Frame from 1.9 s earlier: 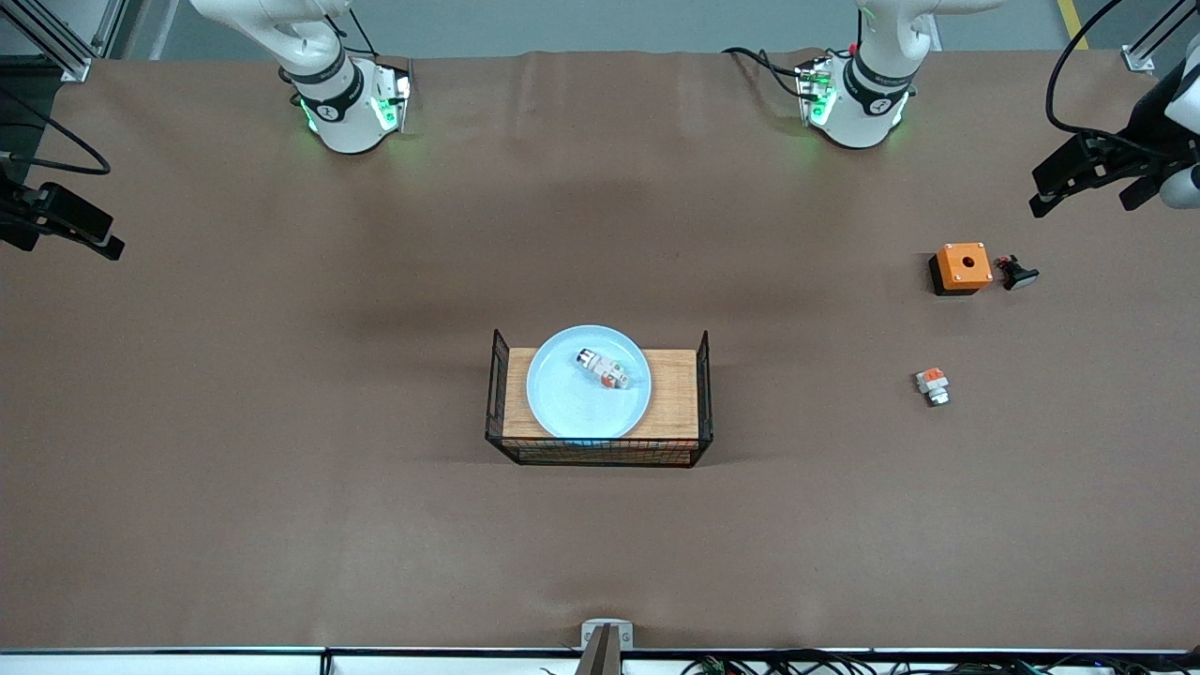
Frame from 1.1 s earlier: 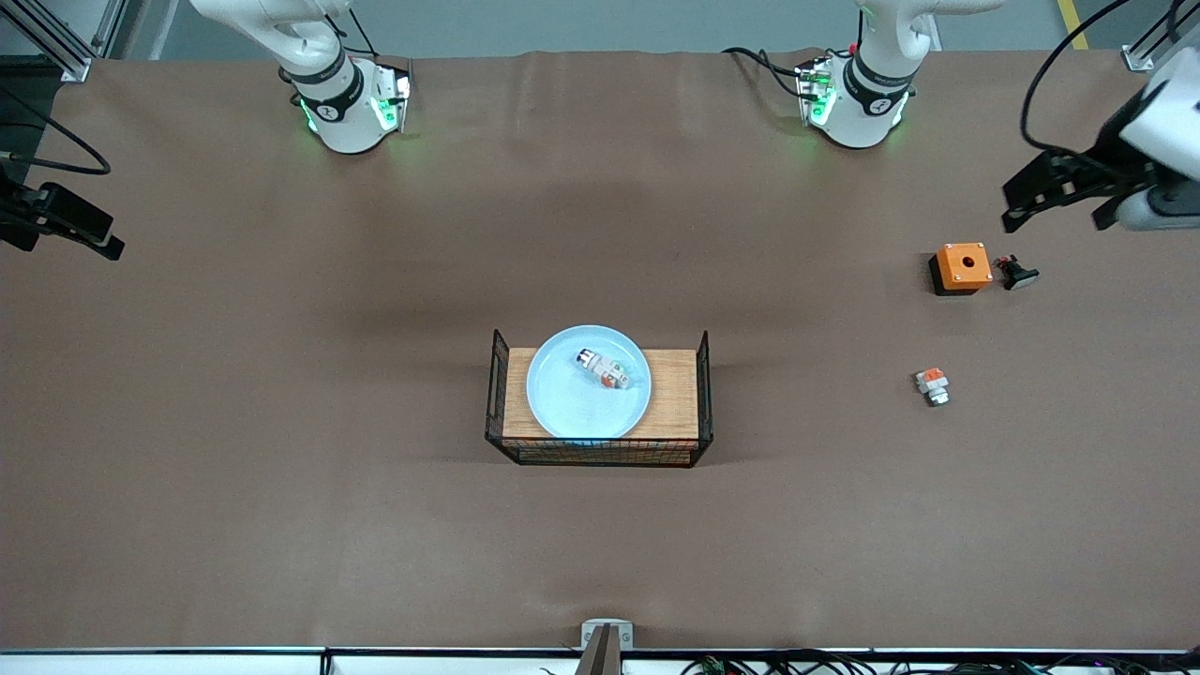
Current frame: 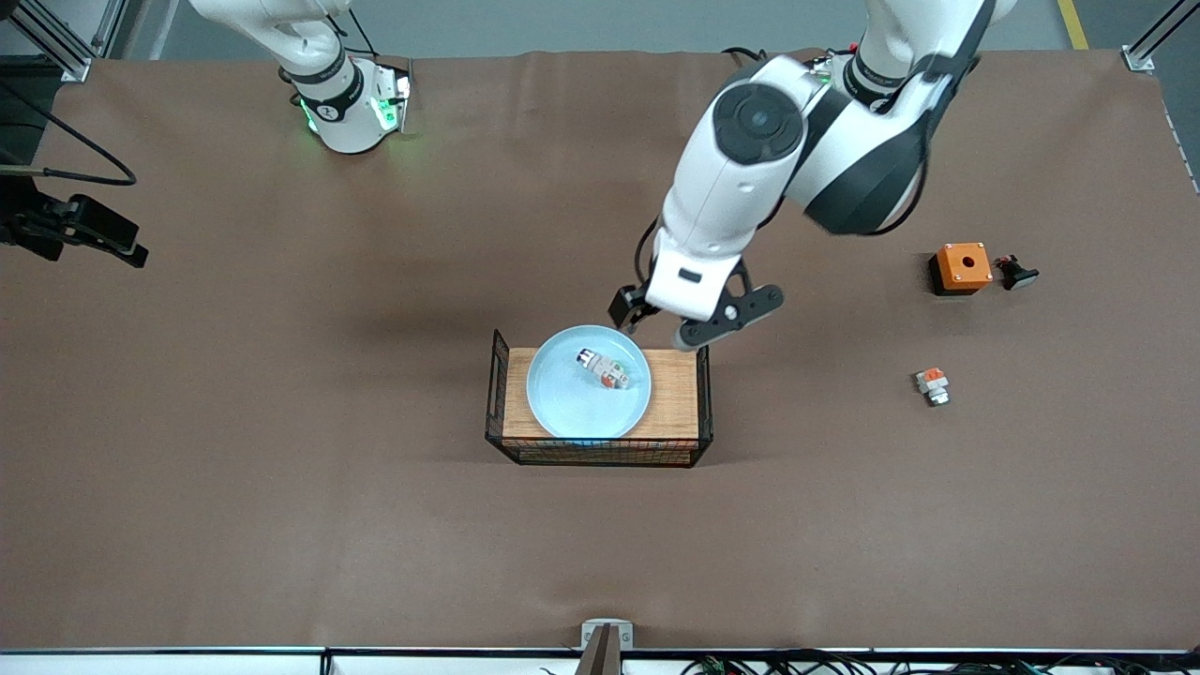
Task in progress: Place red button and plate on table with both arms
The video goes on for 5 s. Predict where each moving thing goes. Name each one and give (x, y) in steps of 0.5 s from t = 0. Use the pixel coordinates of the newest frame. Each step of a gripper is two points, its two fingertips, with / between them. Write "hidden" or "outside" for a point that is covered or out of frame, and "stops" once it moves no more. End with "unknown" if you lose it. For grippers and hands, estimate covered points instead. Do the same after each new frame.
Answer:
red button with white body: (602, 369) (602, 369) (602, 369) (602, 369) (605, 369) (637, 362) (670, 355) (714, 349) (868, 350) (973, 369) (983, 398)
robot's left gripper: (629, 328)/(686, 302) (593, 367)/(637, 331) (591, 383)/(626, 350) (590, 382)/(623, 351) (591, 382)/(622, 352) (598, 376)/(613, 362) (608, 373)/(623, 359) (708, 355)/(728, 342) (863, 353)/(887, 345) (956, 369)/(981, 364) (953, 403)/(974, 398)
robot's right gripper: (64, 254)/(142, 260) (114, 254)/(193, 257) (165, 235)/(239, 249) (207, 238)/(270, 270) (280, 243)/(332, 282) (343, 228)/(379, 281) (382, 231)/(409, 288) (438, 227)/(461, 284) (507, 225)/(520, 281) (547, 262)/(560, 315) (560, 293)/(570, 345)

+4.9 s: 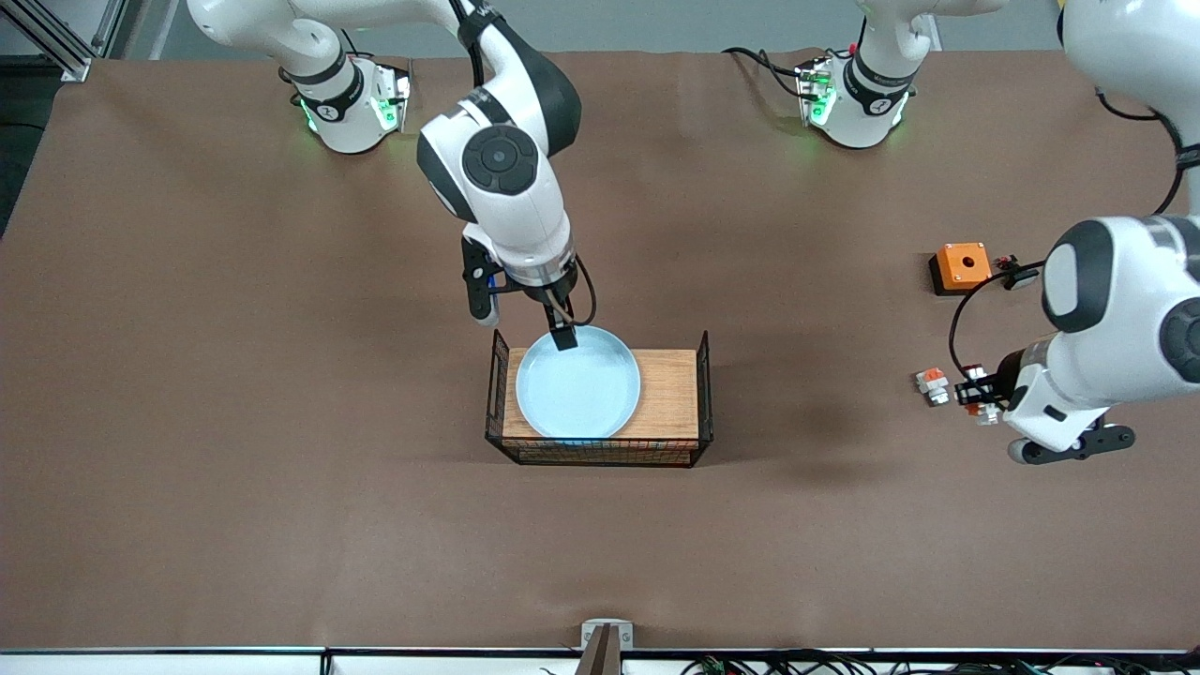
light blue plate: (578, 384) (578, 384) (578, 384) (578, 384) (578, 384) (580, 386) (583, 387) (583, 385) (564, 355) (491, 324) (371, 320)
red button with white body: (981, 396) (989, 407) (998, 419) stops
robot's left gripper: (961, 397)/(982, 392) (961, 416)/(982, 412) (984, 430)/(1004, 426) (988, 421)/(1007, 418) (982, 424)/(1014, 418) (1018, 444)/(1077, 433) (1073, 364)/(1148, 351) (1096, 305)/(1182, 292) (1086, 228)/(1172, 219) (1029, 197)/(1113, 190) (1017, 193)/(1099, 188)
robot's right gripper: (559, 288)/(570, 341) (562, 300)/(572, 351) (567, 314)/(574, 354) (568, 320)/(574, 352) (570, 324)/(574, 348) (571, 327)/(575, 348) (576, 335)/(576, 338) (577, 334)/(578, 336) (561, 297)/(561, 299) (480, 238)/(481, 241) (333, 244)/(334, 245)

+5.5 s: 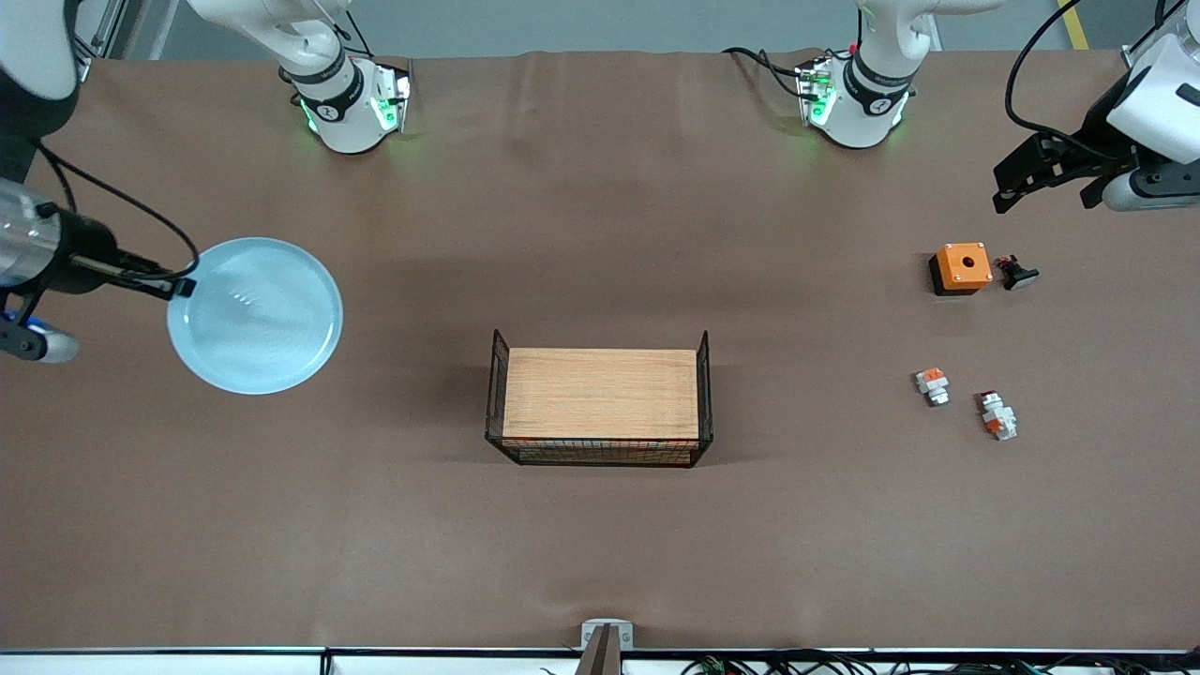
light blue plate: (255, 315) (232, 356) (250, 366) (270, 374) (286, 382) stops
robot's right gripper: (193, 285)/(194, 286) (165, 344)/(167, 344) (179, 374)/(180, 374) (207, 385)/(209, 385) (236, 389)/(237, 388) (229, 394)/(246, 391) (194, 395)/(242, 388) (181, 372)/(237, 371) (131, 324)/(196, 321) (89, 288)/(159, 285) (71, 271)/(144, 273)

